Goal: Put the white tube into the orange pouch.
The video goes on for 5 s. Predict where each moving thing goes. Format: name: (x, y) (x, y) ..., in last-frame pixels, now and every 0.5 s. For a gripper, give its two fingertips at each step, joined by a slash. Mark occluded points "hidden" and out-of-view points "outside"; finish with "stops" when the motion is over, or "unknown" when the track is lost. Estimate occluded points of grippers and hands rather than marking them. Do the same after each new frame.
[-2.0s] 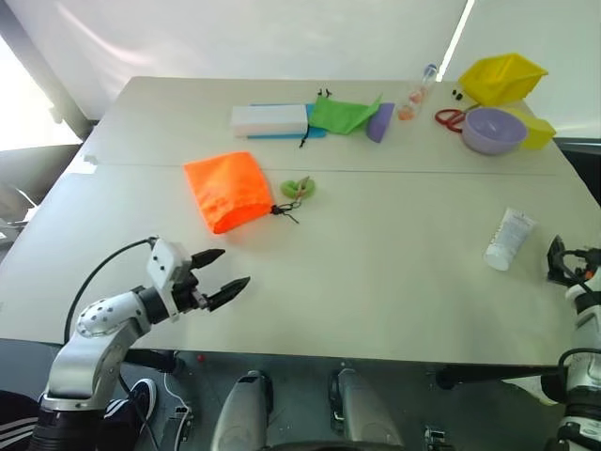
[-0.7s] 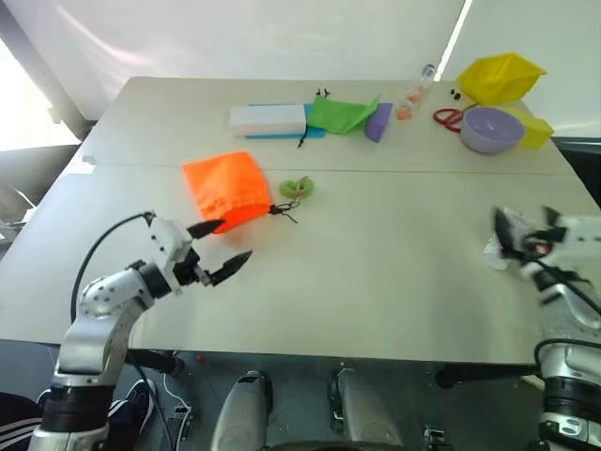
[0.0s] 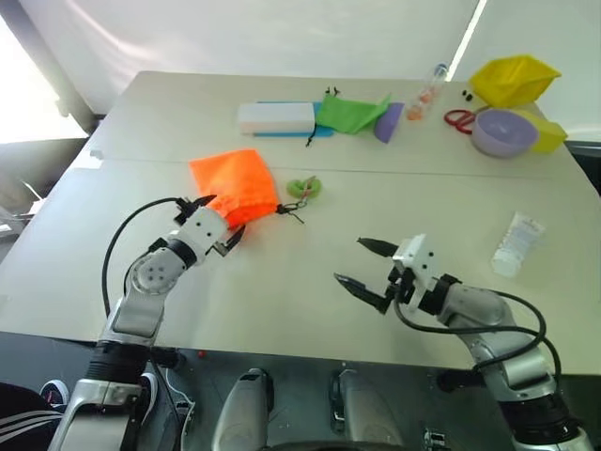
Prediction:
orange drawstring pouch: (235, 187) (236, 187) (239, 187) (233, 208) (232, 213) (235, 214) (233, 213) (234, 214) (233, 214) stops
white tube: (517, 244) (517, 244) (517, 244) (517, 244) (517, 244) (517, 244) (517, 244) hidden hidden (493, 243) (394, 263)
green plush drawstring charm: (304, 188) (304, 188) (304, 188) (302, 195) (299, 199) (299, 199) (299, 199) (298, 199) stops
left gripper: (217, 195)/(246, 225) (224, 204)/(234, 213) (233, 213)/(237, 217) (230, 242)/(234, 246) (236, 241)/(239, 245) (240, 245)/(245, 248) (237, 242)/(241, 245) (239, 244)/(244, 246) (241, 244)/(246, 247) (243, 243)/(247, 246) (239, 237)/(244, 240)
right gripper: (333, 273)/(357, 240) (331, 261)/(356, 229) (332, 255)/(359, 225) (332, 252)/(358, 222) (336, 252)/(361, 221) (352, 245)/(379, 216) (444, 217)/(488, 209) (474, 233)/(516, 231) (487, 245)/(517, 249) (479, 259)/(499, 262) (401, 290)/(418, 272)

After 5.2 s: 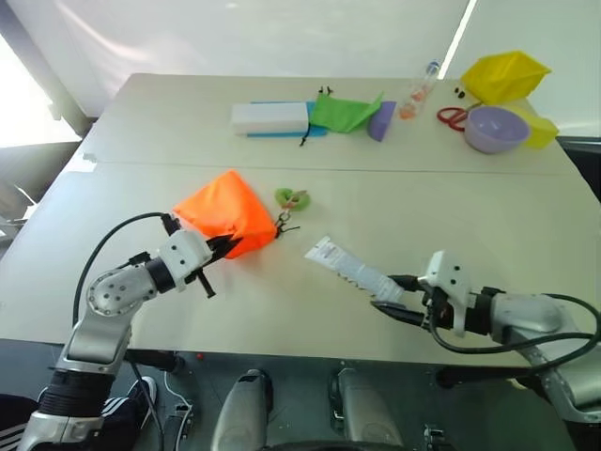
white tube: (355, 271) (299, 266) (274, 249) (253, 237) (231, 228) hidden hidden (228, 225) stops
left gripper: (238, 235)/(243, 238) (239, 239)/(245, 242) (240, 242)/(246, 245) (241, 240)/(247, 243) (242, 238)/(248, 241) (240, 241)/(246, 244) (238, 244)/(243, 247) (235, 248)/(240, 251) stops
right gripper: (370, 303)/(385, 276) (312, 294)/(327, 267) (286, 273)/(300, 248) (266, 259)/(279, 238) (245, 247)/(257, 231) (242, 251)/(256, 227) (243, 254)/(260, 224) (249, 260)/(267, 222) (260, 239)/(275, 211) (272, 218)/(283, 201) (286, 204)/(294, 195)

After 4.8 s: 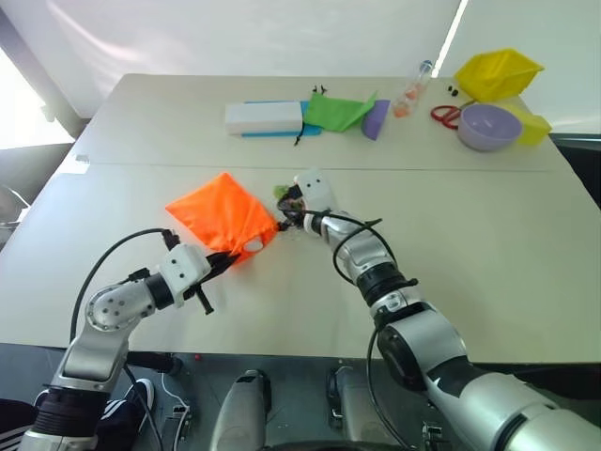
orange drawstring pouch: (224, 217) (230, 217) (246, 224) (250, 227) (248, 228) (247, 229) (245, 230) (244, 230) (243, 230) (239, 229) (237, 227)
white tube: (226, 227) (233, 227) (247, 235) (251, 237) hidden hidden hidden hidden hidden hidden hidden
green plush drawstring charm: (288, 197) (305, 197) (334, 217) (341, 222) (339, 219) (337, 216) (334, 214) (333, 213) (333, 212) (338, 209) (347, 206)
left gripper: (235, 252)/(240, 255) (237, 255)/(242, 258) (243, 255)/(250, 265) (253, 235)/(267, 272) (278, 233)/(289, 267) (304, 230)/(312, 262) (320, 231)/(324, 255) (322, 236)/(325, 250) (324, 244)/(325, 249) (305, 251)/(306, 256) (271, 248)/(274, 257)
right gripper: (279, 206)/(288, 195) (299, 207)/(306, 201) (327, 226)/(334, 220) (335, 232)/(341, 226) (333, 230)/(339, 223) (331, 227)/(337, 221) (328, 225)/(335, 219) (328, 224)/(334, 218) (327, 224)/(334, 217) (332, 219)/(339, 213) (341, 217)/(351, 207)

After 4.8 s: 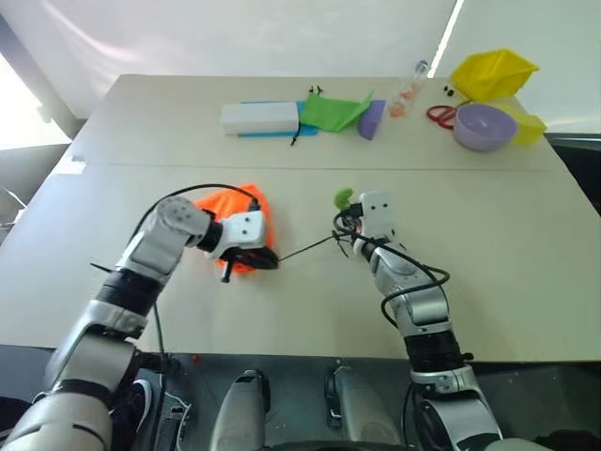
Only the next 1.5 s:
green plush drawstring charm: (347, 203) (346, 211) (345, 220) (345, 226)
left gripper: (278, 259)/(278, 264) (260, 232)/(267, 246) (242, 204)/(256, 228) (215, 181)/(238, 209)
right gripper: (342, 212)/(348, 206) (341, 224)/(354, 208) (340, 236)/(360, 210) (337, 262)/(359, 225)

